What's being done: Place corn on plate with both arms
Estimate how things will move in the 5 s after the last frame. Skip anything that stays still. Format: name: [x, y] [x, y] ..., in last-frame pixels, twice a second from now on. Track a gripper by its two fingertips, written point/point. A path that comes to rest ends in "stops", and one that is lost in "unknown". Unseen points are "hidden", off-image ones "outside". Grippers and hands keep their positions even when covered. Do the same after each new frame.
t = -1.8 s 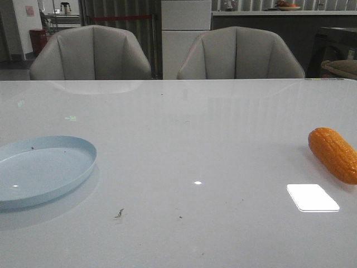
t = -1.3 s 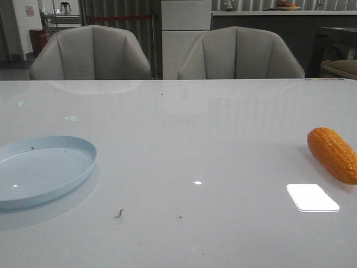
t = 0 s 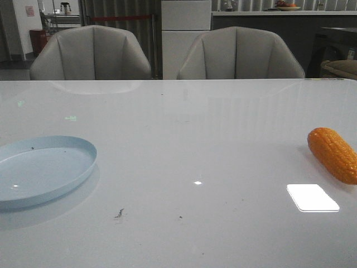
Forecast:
light blue plate: [31, 171] [31, 171] [31, 171] [31, 171] [31, 171] [31, 171] [29, 171] [39, 131] [113, 94] [169, 144] [181, 165]
robot's left gripper: outside outside outside outside outside outside outside outside [57, 71]/[64, 70] [124, 135]/[131, 134] [114, 147]/[137, 148]

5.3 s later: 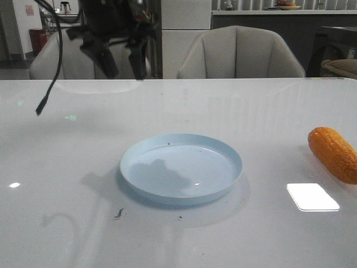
orange corn cob: [336, 156] [336, 156] [336, 156] [336, 156] [336, 156] [330, 139] [283, 83] [203, 104] [193, 144] [192, 151] [192, 151]
robot's left gripper: [117, 77]/[141, 78] outside outside outside outside outside outside outside outside outside outside
robot's right gripper: outside outside outside [324, 95]/outside [320, 149]/outside [321, 160]/[351, 162] [259, 73]/[284, 73] [174, 115]/[198, 112] [170, 152]/[198, 146] [179, 66]/[207, 65] outside

